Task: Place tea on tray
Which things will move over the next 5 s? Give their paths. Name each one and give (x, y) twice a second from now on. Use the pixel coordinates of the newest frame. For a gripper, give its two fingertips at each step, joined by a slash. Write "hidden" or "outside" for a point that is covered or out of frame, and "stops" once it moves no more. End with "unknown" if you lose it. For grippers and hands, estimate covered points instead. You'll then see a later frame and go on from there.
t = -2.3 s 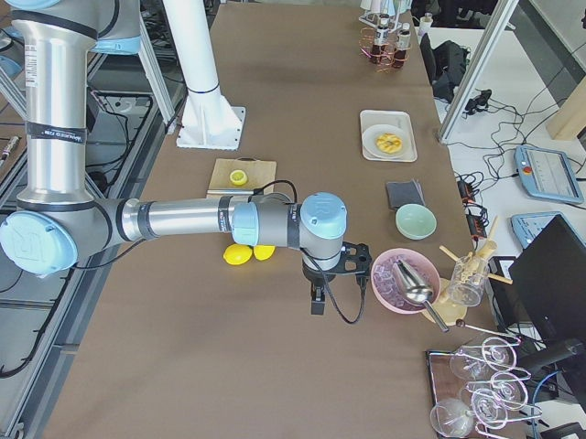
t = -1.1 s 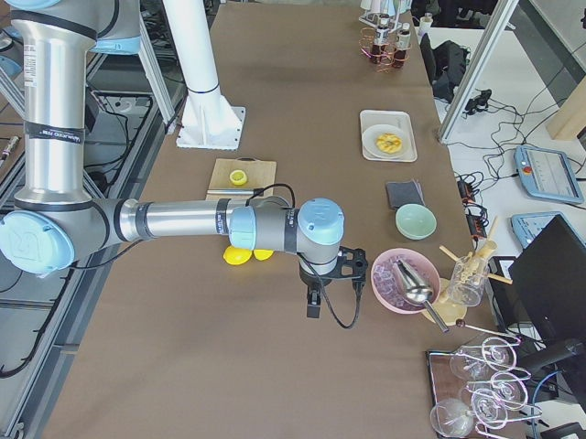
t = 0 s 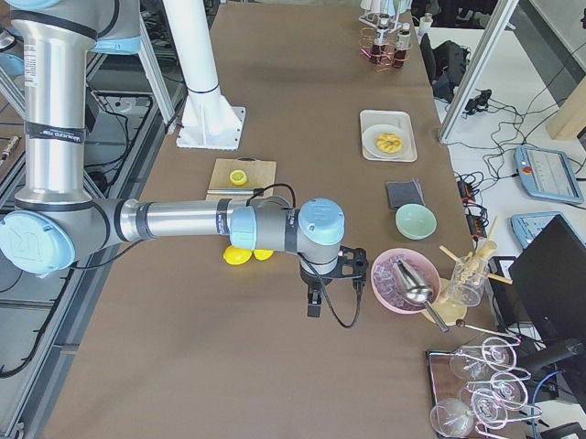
robot's left gripper: outside outside outside outside outside outside outside (350, 2)/(345, 6) (359, 14)/(358, 20) (368, 13)/(368, 21) (376, 18)/(376, 26)

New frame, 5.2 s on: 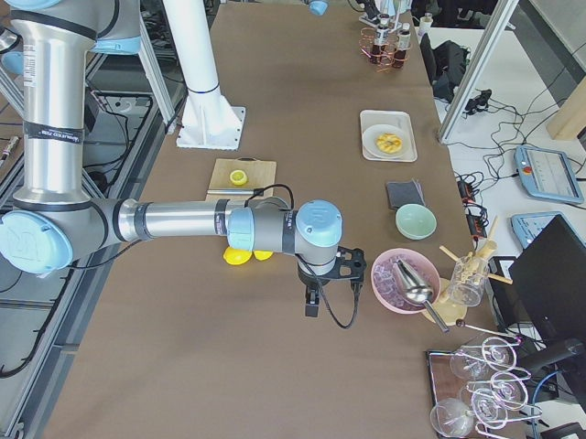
dark tea bottle with white cap: (379, 41) (379, 41) (379, 41) (379, 41) (379, 41) (379, 41) (379, 37) (379, 32) (379, 26) (378, 18) (377, 9)
robot's left gripper: (376, 22)/(375, 31) (375, 23)/(374, 33) (377, 17)/(375, 28) (381, 17)/(380, 27) (383, 19)/(382, 28) (383, 23)/(383, 27) (383, 20)/(383, 23) (383, 11)/(383, 14) (383, 2)/(383, 5) outside outside

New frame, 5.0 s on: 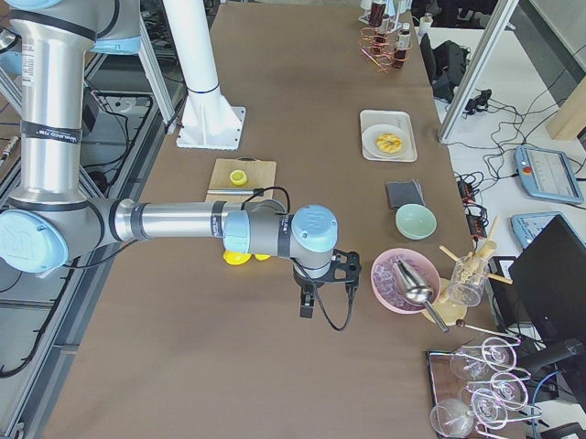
dark tea bottle with white cap: (377, 8) (371, 21) (362, 38) (351, 55) (341, 73) (334, 86) (329, 97) (323, 109) (321, 115) stops
robot's left gripper: outside outside (363, 13)/(364, 16) (352, 31)/(354, 34) (340, 47)/(342, 50) (333, 62)/(334, 67) (331, 78)/(333, 84) (325, 88)/(326, 94) (322, 94)/(322, 100) stops

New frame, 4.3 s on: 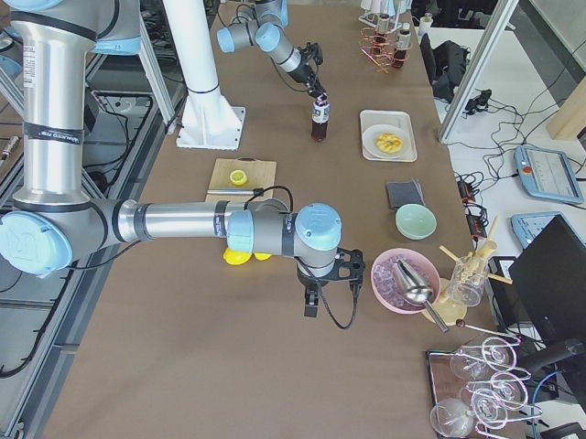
robot's left gripper: (321, 96)/(322, 101) (321, 96)/(322, 101) (320, 92)/(322, 103) (319, 85)/(321, 100) (328, 71)/(329, 86) (346, 39)/(347, 53) (361, 1)/(360, 15) outside outside outside outside
robot's right gripper: (314, 276)/(311, 309) (313, 277)/(310, 310) (313, 277)/(310, 310) (319, 273)/(317, 306) (328, 265)/(328, 297) (335, 251)/(337, 283) (355, 209)/(359, 238) (363, 137)/(368, 160) (348, 97)/(352, 117) (337, 83)/(339, 102) (327, 82)/(326, 99)

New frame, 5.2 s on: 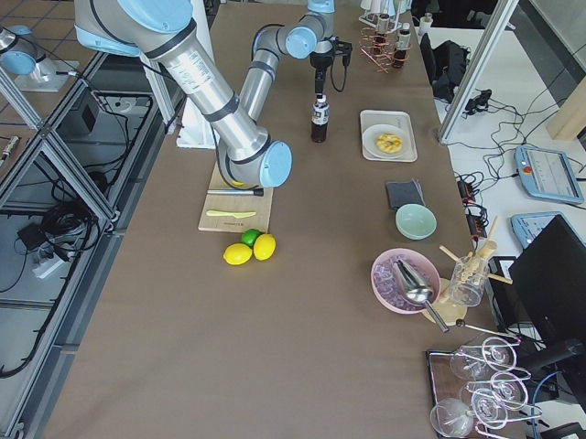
dark tea bottle with white cap: (320, 119) (320, 119) (320, 119) (320, 119) (320, 119) (320, 119) (320, 119) (320, 120) (325, 115) (332, 108) (341, 101)
robot's right gripper: (323, 82)/(321, 99) (316, 86)/(314, 101) (315, 89)/(313, 104) (317, 91)/(315, 107) (319, 90)/(317, 106) (320, 91)/(318, 106) (321, 95)/(319, 108) (322, 99)/(321, 108) (326, 99)/(325, 104) (332, 90)/(331, 96) (346, 79)/(346, 84)

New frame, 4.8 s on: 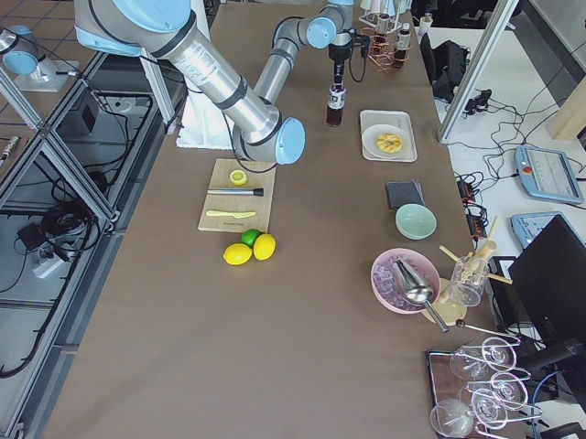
dark tea bottle with white cap: (336, 103) (347, 99) (358, 95) (368, 95) (378, 96) (386, 97) (386, 99) stops
robot's left gripper: outside outside outside outside outside outside outside stops
robot's right gripper: (339, 84)/(338, 89) (354, 75)/(354, 80) (364, 73)/(364, 78) (372, 69)/(372, 74) (382, 72)/(382, 76) (390, 79)/(391, 84) (390, 82)/(391, 87) (390, 81)/(391, 85) (390, 81)/(391, 85) (390, 80)/(392, 88) (391, 73)/(394, 86)

